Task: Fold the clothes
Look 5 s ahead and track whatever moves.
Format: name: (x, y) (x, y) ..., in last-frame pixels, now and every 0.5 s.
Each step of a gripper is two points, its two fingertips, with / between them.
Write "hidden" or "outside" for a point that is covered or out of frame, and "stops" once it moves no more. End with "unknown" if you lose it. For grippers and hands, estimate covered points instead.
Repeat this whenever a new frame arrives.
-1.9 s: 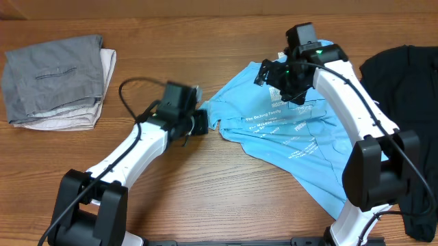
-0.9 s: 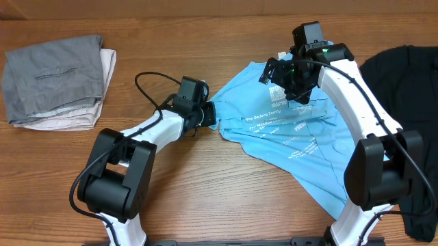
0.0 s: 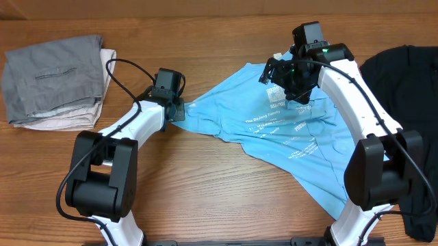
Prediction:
light blue printed T-shirt: (294, 126) (294, 126) (294, 126) (282, 126) (266, 127) (260, 127) stops
robot's left gripper: (167, 111)/(168, 111) (171, 87)/(172, 87) (180, 112)/(180, 112) (163, 114)/(163, 114) (136, 115)/(136, 115) (158, 72)/(167, 71) (148, 74)/(183, 72) stops
robot's right gripper: (260, 81)/(287, 95) (260, 81)/(287, 95) (260, 81)/(287, 95) (260, 81)/(287, 95) (260, 81)/(287, 95) (260, 81)/(287, 95) (260, 81)/(287, 95) (299, 71)/(311, 78) (300, 74)/(303, 76) (303, 86)/(303, 86) (307, 89)/(307, 89)

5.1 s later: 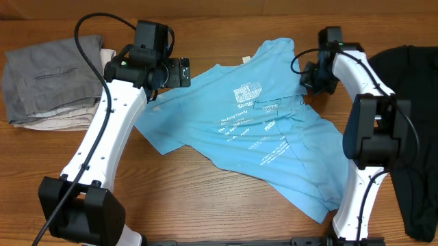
light blue printed T-shirt: (260, 127) (260, 127) (260, 127) (260, 126) (261, 126) (268, 124) (268, 124) (268, 124) (268, 124) (271, 120) (272, 120)
robot's right gripper: (312, 88)/(312, 88) (319, 91)/(326, 95) (296, 93)/(303, 100) (290, 84)/(296, 90) (298, 85)/(299, 85) (317, 79)/(322, 83) (317, 80)/(324, 85) (309, 76)/(317, 82) (313, 78)/(313, 78) (351, 50)/(351, 50) (361, 39)/(369, 43)

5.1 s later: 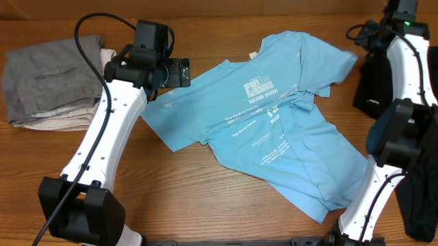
robot's right gripper: (360, 39)/(377, 47) (359, 61)/(359, 61) (319, 92)/(319, 92) (322, 96)/(323, 96) (345, 101)/(345, 101) (364, 95)/(364, 95) (378, 105)/(378, 105) (415, 95)/(422, 106) (403, 52)/(416, 69) (324, 55)/(354, 71) (336, 56)/(367, 70)

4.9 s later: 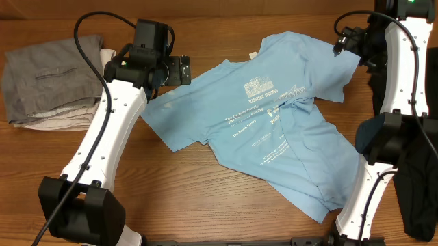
light blue printed T-shirt: (272, 119) (272, 119) (272, 119) (272, 119) (272, 119) (272, 119) (265, 119) (242, 120) (240, 120) (237, 119) (235, 119)
robot's left gripper: (149, 71)/(184, 69) (180, 61)/(203, 61) (224, 36)/(235, 38) (234, 48)/(234, 48) (224, 67)/(224, 67) (213, 78)/(213, 78) (184, 83)/(185, 83) (145, 90)/(145, 90) (174, 45)/(175, 45) (180, 70)/(181, 70) (161, 78)/(162, 78)

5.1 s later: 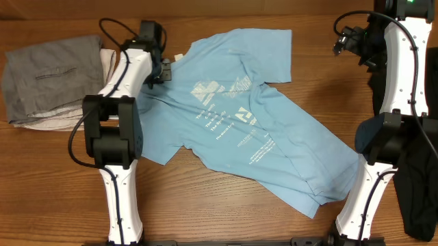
robot's left gripper: (156, 80)/(157, 80) (147, 82)/(147, 82) (147, 49)/(150, 49) (135, 68)/(172, 59) stops
robot's right gripper: (336, 56)/(368, 70) (336, 56)/(368, 70) (336, 56)/(368, 70) (337, 51)/(368, 66) (316, 66)/(344, 82) (318, 124)/(351, 140) (311, 152)/(344, 168) (294, 157)/(324, 176) (304, 175)/(315, 184) (318, 178)/(329, 190) (313, 185)/(323, 197)

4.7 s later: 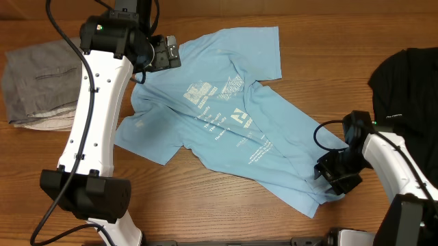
robot's right gripper: (315, 180)/(326, 192) (314, 185)/(322, 195) (313, 184)/(322, 196) (313, 185)/(321, 194) (313, 184)/(322, 195) (313, 185)/(322, 195) (312, 184)/(322, 195) (313, 189)/(319, 197) (314, 192)/(315, 192) (316, 181)/(316, 181) (344, 128)/(344, 129)

